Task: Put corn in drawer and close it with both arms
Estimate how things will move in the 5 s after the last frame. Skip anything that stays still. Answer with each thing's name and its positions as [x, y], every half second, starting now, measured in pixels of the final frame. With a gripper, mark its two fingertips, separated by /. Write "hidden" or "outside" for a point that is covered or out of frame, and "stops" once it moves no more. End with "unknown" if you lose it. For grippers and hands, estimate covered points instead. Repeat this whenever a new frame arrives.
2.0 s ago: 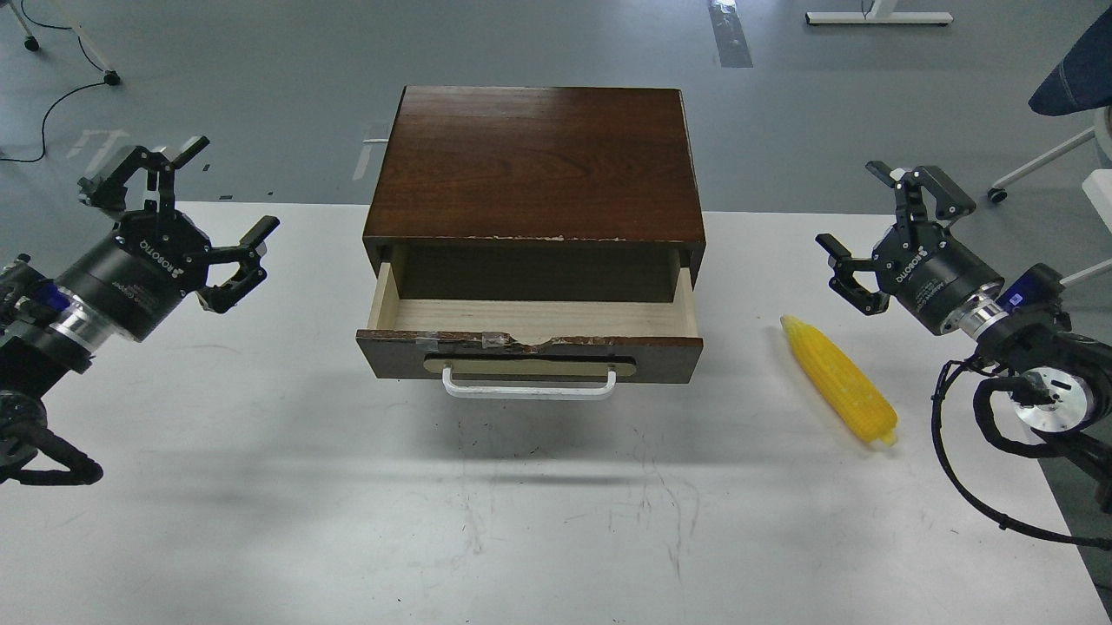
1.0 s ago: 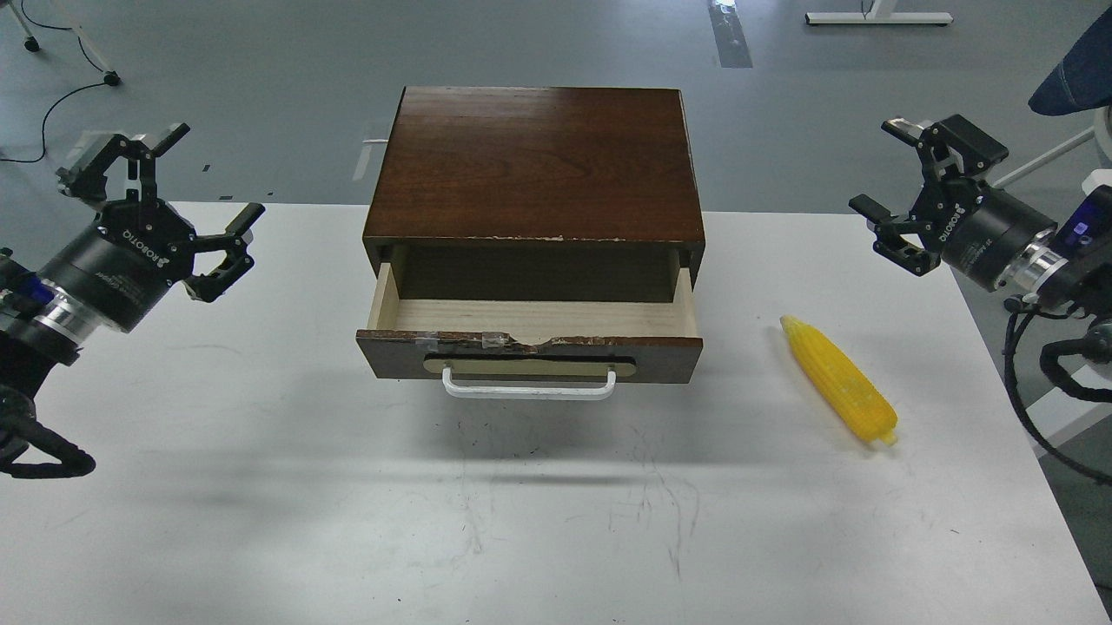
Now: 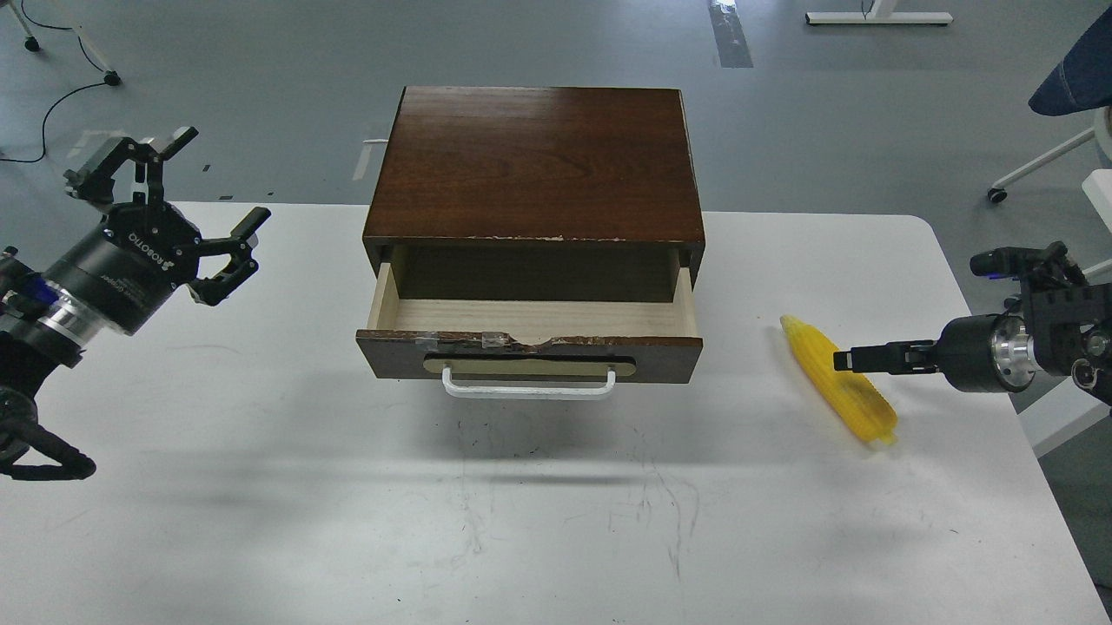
yellow corn cob: [841, 380] [841, 380] [734, 310] [625, 239] [552, 231] [552, 295] [555, 302] stops
robot's left gripper: [177, 123]/[251, 197] [176, 121]/[250, 195] [173, 117]/[249, 191] [168, 111]/[244, 186] [157, 109]/[233, 184] [157, 112]/[232, 187] [93, 60]/[182, 141] [313, 72]/[336, 140] [596, 365]/[596, 365] [554, 424]/[554, 424] [524, 404]/[524, 404]
robot's right gripper: [833, 368]/[885, 366] [825, 382]/[843, 381] [802, 285]/[811, 284] [629, 145]/[638, 141] [561, 266]/[570, 243] [550, 294]/[576, 226] [616, 52]/[666, 60] [848, 111]/[839, 175] [871, 161]/[857, 223] [872, 173]/[859, 236] [870, 178]/[857, 240]

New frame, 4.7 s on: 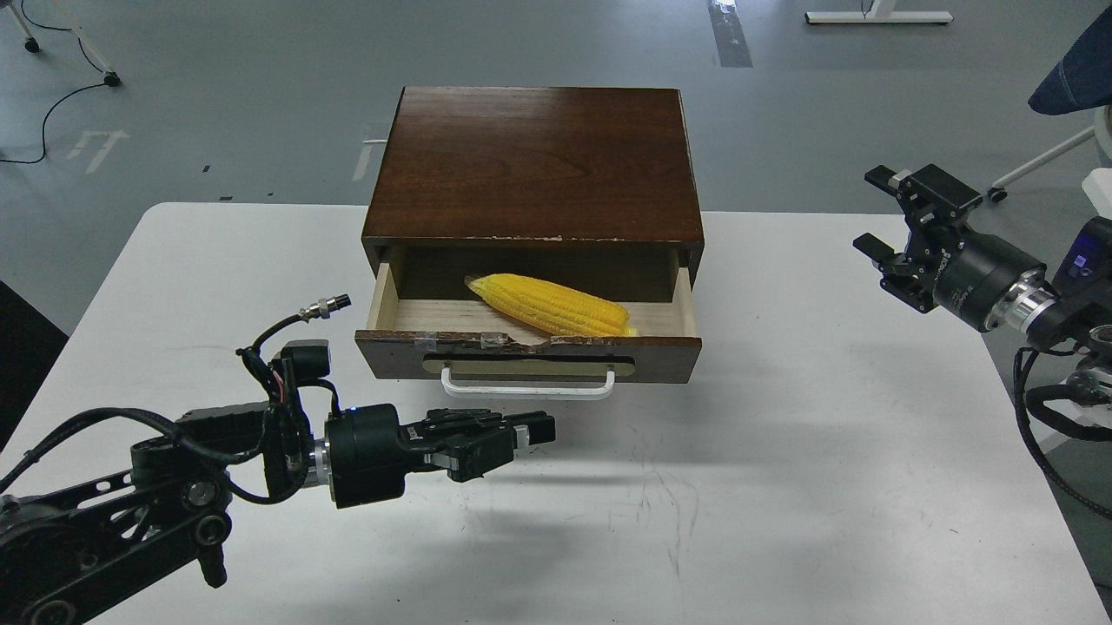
yellow corn cob: [551, 306] [550, 303] [549, 301] [549, 295] [549, 290] [549, 290] [549, 288] [552, 275] [559, 262] hidden hidden
wooden drawer with white handle: [530, 321] [529, 319] [528, 317] [528, 311] [528, 306] [528, 306] [528, 304] [529, 293] [531, 278] [532, 268] [533, 260]
robot's left gripper: [542, 410]/[542, 410] [519, 402]/[519, 402] [510, 388]/[510, 388] [499, 367]/[499, 367] [495, 368]/[495, 368] [497, 379]/[497, 379] [495, 377]/[495, 377] [486, 355]/[486, 355] [476, 340]/[476, 340] [475, 318]/[475, 318] [479, 303]/[479, 303]
robot's right gripper: [870, 174]/[857, 236] [870, 181]/[857, 242] [869, 186]/[856, 247] [869, 192]/[856, 253] [869, 194]/[856, 255] [869, 196]/[857, 257] [869, 201]/[857, 262] [870, 205]/[858, 265] [872, 208]/[861, 269] [876, 213]/[865, 273] [878, 214]/[868, 274]

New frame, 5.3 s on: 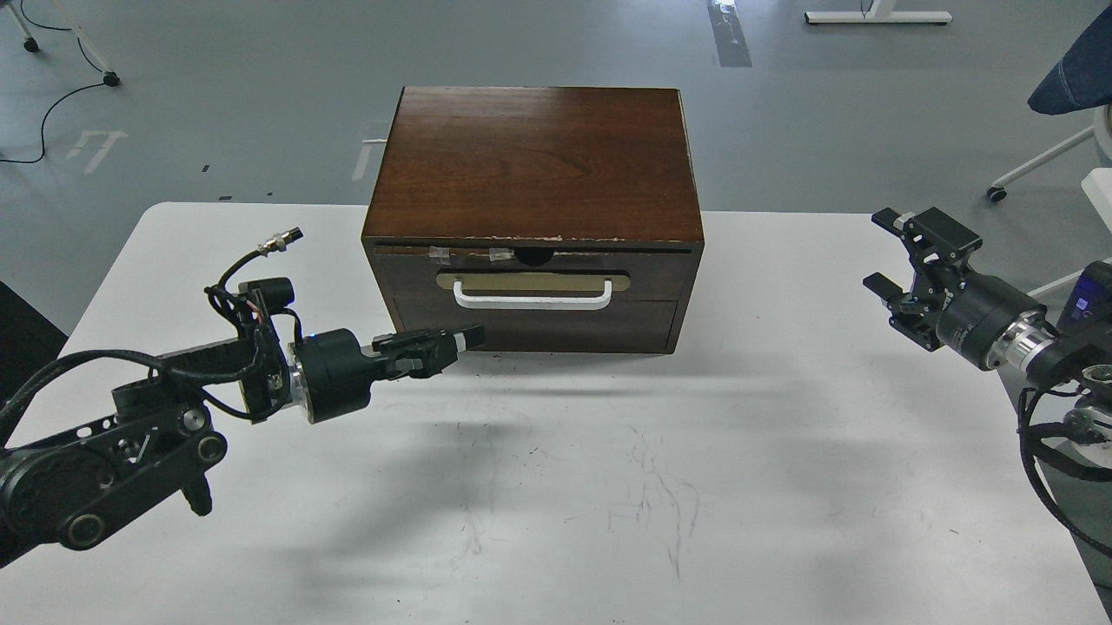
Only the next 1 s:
robot's left gripper: [487, 347]/[454, 342] [375, 194]/[387, 247] [227, 155]/[276, 226]
robot's right gripper: [881, 214]/[870, 274] [885, 193]/[870, 255] [912, 156]/[883, 221]

